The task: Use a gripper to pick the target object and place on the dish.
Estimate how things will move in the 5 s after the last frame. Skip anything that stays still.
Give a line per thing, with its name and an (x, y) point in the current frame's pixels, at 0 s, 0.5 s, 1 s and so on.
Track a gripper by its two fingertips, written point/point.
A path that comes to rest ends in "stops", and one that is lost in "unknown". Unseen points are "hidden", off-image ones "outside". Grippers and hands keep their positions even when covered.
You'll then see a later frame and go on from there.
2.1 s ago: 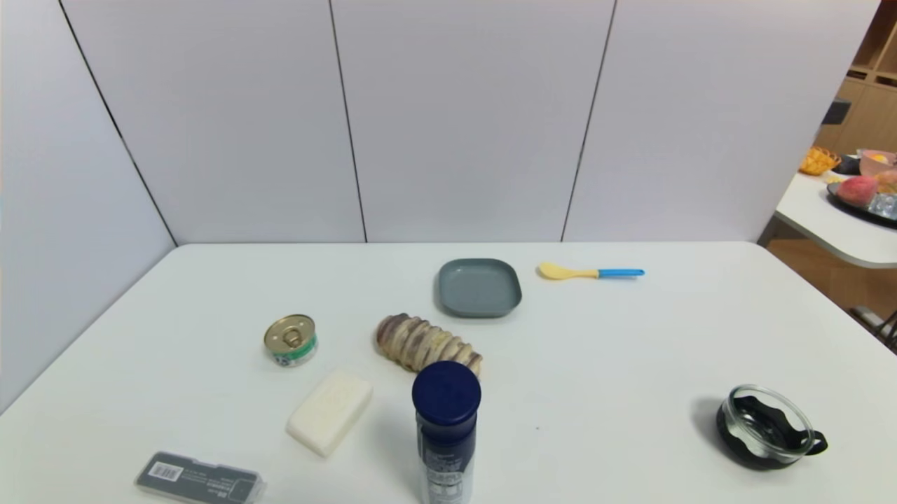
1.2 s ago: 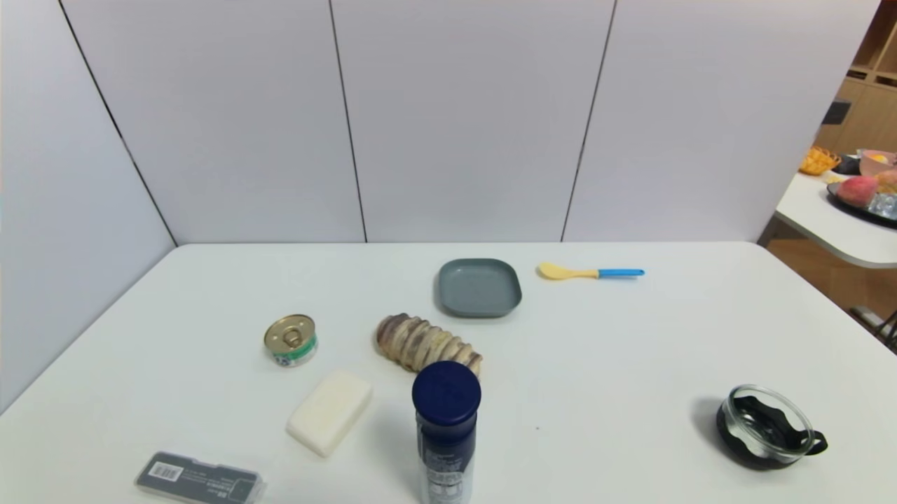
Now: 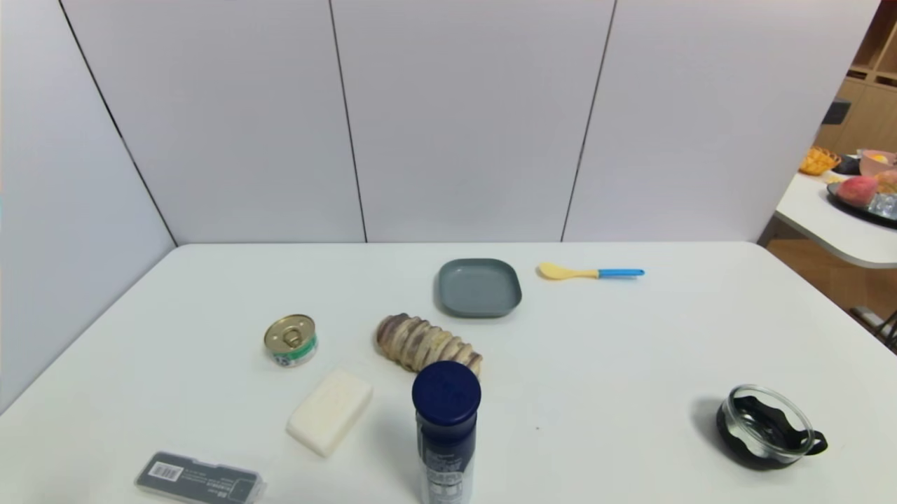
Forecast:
robot's left gripper: outside outside (114, 101)/(196, 127) (212, 263)/(270, 288) (251, 294)/(285, 312) (283, 315)/(284, 316) (274, 309)/(299, 321) (268, 312)/(310, 333) (271, 314)/(318, 336) (257, 310)/(309, 334) (263, 311)/(315, 335)

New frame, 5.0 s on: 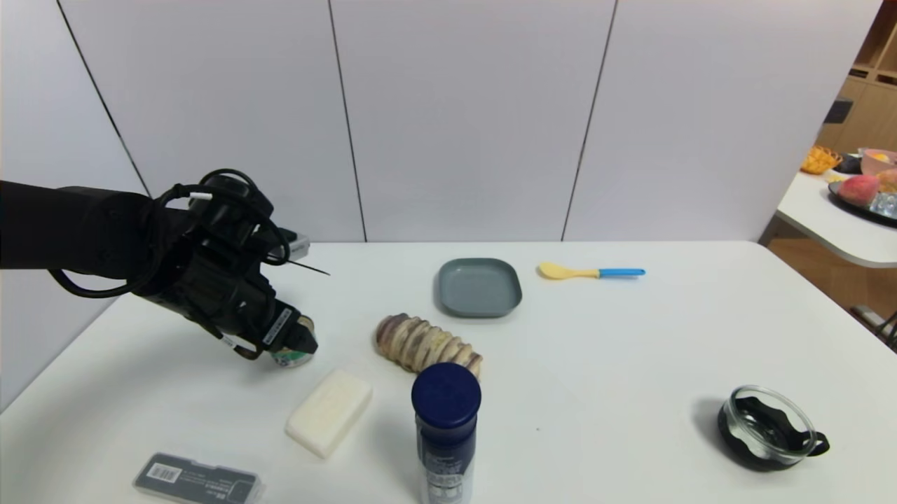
small green tin can with gold lid: (290, 340) (290, 340) (290, 340) (290, 341) (290, 339) (299, 290) (343, 239) (404, 233) (451, 249) (470, 266) (480, 275)
robot's left gripper: (263, 311)/(315, 335) (273, 311)/(323, 334) (277, 317)/(325, 340) (278, 319)/(324, 340) (284, 323)/(316, 338) (287, 283)/(320, 297) (336, 206)/(367, 217) (394, 209)/(423, 220) (443, 226)/(471, 239) (463, 244)/(491, 259) (471, 251)/(499, 266)

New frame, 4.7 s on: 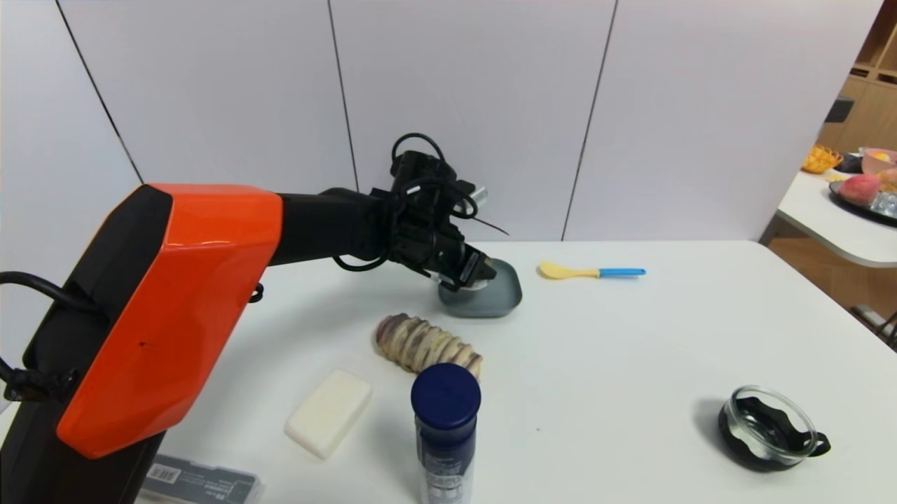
small green tin can with gold lid: (472, 270) (484, 278) (484, 283) stops
robot's left gripper: (465, 247)/(492, 262) (475, 253)/(502, 268) (477, 261)/(504, 277) (475, 261)/(510, 283) (467, 243)/(507, 266) (433, 189)/(477, 208) (347, 124)/(400, 136) (205, 95)/(278, 102) (39, 164)/(136, 178) outside/(50, 354) outside/(43, 449)

